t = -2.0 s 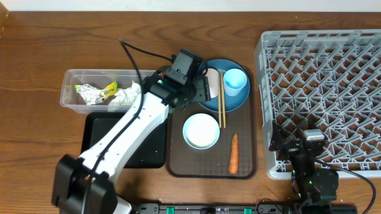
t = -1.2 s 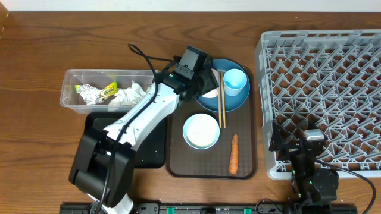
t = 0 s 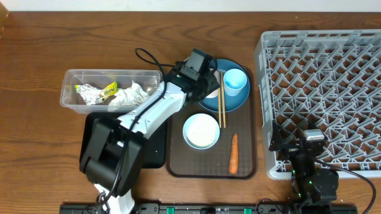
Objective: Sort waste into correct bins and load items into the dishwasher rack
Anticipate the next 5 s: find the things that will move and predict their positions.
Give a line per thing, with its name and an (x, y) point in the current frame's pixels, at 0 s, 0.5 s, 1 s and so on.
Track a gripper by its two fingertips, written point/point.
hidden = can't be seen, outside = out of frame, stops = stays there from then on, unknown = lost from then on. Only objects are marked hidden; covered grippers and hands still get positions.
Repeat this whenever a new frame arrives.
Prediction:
pale pink cup: (208, 84) (206, 83) (202, 83) (197, 85) (189, 80) (188, 78) (189, 78) (191, 78) (194, 79) (198, 79) (204, 82)
wooden chopsticks: (221, 99) (219, 99) (213, 99) stops
robot's left gripper: (206, 89)/(216, 82) (211, 84)/(213, 83) (209, 81)/(210, 81) (203, 86)/(204, 85) (195, 87)/(196, 87) (192, 93)/(192, 93) (193, 91)/(194, 91) (194, 89)/(195, 89) (195, 85)/(197, 85) (198, 83)/(199, 83) (205, 82)/(206, 82)

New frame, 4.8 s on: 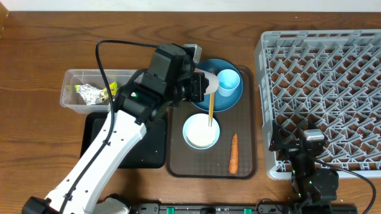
pale pink cup: (205, 82) (202, 81) (211, 87) (211, 87) (211, 87) (211, 87) (213, 88) (217, 91) (223, 96) (227, 100) (230, 105)
robot's left gripper: (207, 82)/(208, 82) (202, 80)/(203, 80) (208, 85)/(208, 85) (208, 85)/(209, 85) (208, 85)/(209, 85) (208, 85)/(209, 85) (208, 86)/(209, 86) (212, 89)/(212, 89) (219, 94)/(219, 94) (222, 98)/(222, 98) (224, 102)/(224, 102)
robot's right gripper: (274, 123)/(307, 120) (274, 123)/(307, 120) (274, 123)/(307, 120) (274, 123)/(307, 120) (274, 123)/(307, 120) (274, 123)/(307, 120) (274, 123)/(307, 120) (274, 123)/(307, 120) (274, 123)/(307, 120) (275, 123)/(307, 120) (263, 128)/(286, 121)

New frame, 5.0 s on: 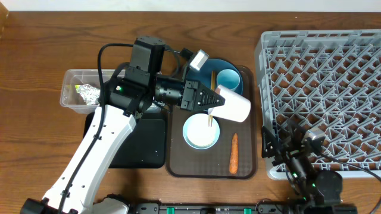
pale pink cup: (230, 105) (233, 109) (232, 106) (234, 107) (237, 108) (241, 112) (245, 116) (246, 117) (246, 114) (246, 111) (266, 87)
robot's left gripper: (224, 102)/(224, 102) (225, 106)/(225, 106) (224, 105)/(224, 105) (218, 99)/(218, 99) (226, 107)/(226, 107) (234, 113)/(234, 113) (235, 113)/(235, 114) (239, 115)/(239, 116) (238, 113)/(239, 113) (215, 85)/(218, 85) (204, 80)/(207, 79)
robot's right gripper: (263, 128)/(286, 121) (249, 143)/(263, 117) (244, 145)/(249, 113) (261, 141)/(267, 111) (263, 135)/(266, 109) (255, 138)/(258, 109) (250, 135)/(253, 111) (250, 129)/(253, 110) (251, 127)/(253, 111) (251, 119)/(254, 106) (272, 91)/(276, 84)

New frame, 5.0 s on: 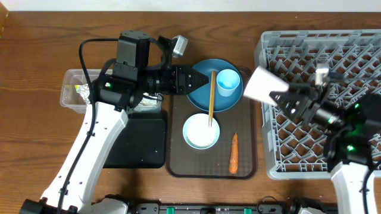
pale pink cup: (266, 87) (288, 74) (291, 93) (292, 104) (290, 110) (289, 118) (287, 122) stops
robot's left gripper: (204, 80)/(207, 79) (198, 79)/(202, 79) (176, 79)/(198, 76) (173, 80)/(198, 76) stops
robot's right gripper: (272, 91)/(276, 84) (292, 79)/(305, 83) (301, 102)/(319, 104) (291, 99)/(309, 101) (285, 112)/(303, 113) (284, 114)/(301, 115) (279, 115)/(301, 116) (275, 116)/(305, 117) stops

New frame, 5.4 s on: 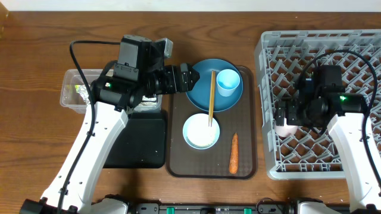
robot's left gripper: (172, 80)/(198, 75) (172, 80)/(198, 76) (172, 80)/(198, 75) (172, 80)/(198, 76) (172, 80)/(198, 76) (172, 80)/(198, 76) (175, 76)/(196, 73) (195, 74)/(214, 71) (210, 78)/(223, 74) (213, 82)/(221, 80) (222, 83)/(224, 83)

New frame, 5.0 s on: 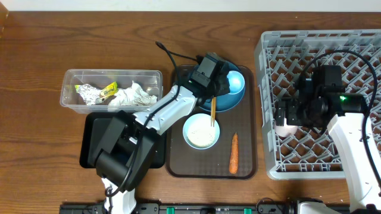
light blue cup: (233, 82) (234, 73) (232, 65) (220, 69) (222, 74) (228, 80) (242, 93) (240, 99) (245, 103) (249, 106) (249, 106)
robot's left gripper: (222, 83)/(224, 83) (224, 73)/(224, 72) (219, 67)/(220, 67) (210, 75)/(210, 75) (210, 77)/(210, 77) (219, 85)/(219, 84) (231, 92)/(231, 92) (229, 101)/(230, 100) (233, 102)/(233, 102) (238, 106)/(238, 106) (238, 105)/(238, 105)
robot's right gripper: (275, 116)/(305, 117) (275, 116)/(305, 117) (275, 116)/(305, 117) (263, 117)/(289, 121) (255, 112)/(268, 113) (266, 105)/(266, 97) (260, 113)/(258, 97) (261, 124)/(261, 98) (261, 124)/(261, 98) (256, 124)/(255, 102) (254, 123)/(255, 102)

